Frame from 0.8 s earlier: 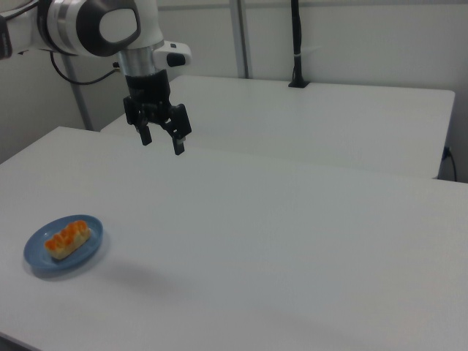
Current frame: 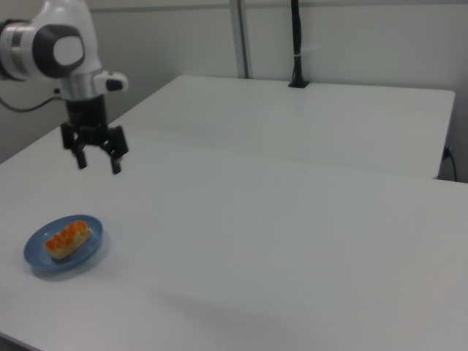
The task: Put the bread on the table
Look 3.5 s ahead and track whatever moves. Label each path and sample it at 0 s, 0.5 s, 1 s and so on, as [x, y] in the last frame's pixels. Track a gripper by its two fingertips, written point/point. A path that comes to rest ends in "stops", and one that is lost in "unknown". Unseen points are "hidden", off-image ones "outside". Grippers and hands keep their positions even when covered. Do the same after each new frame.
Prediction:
golden bread loaf: [68, 240] [68, 240] [68, 240] [100, 237] [140, 234] [180, 231] [240, 286] [261, 304]
gripper: [117, 173]/[86, 168] [80, 214]/[55, 207] [72, 237]/[50, 230] [73, 244]/[63, 241] [89, 217]/[82, 215] [185, 238]/[176, 237] [250, 293]/[237, 290] [283, 314]/[251, 307]

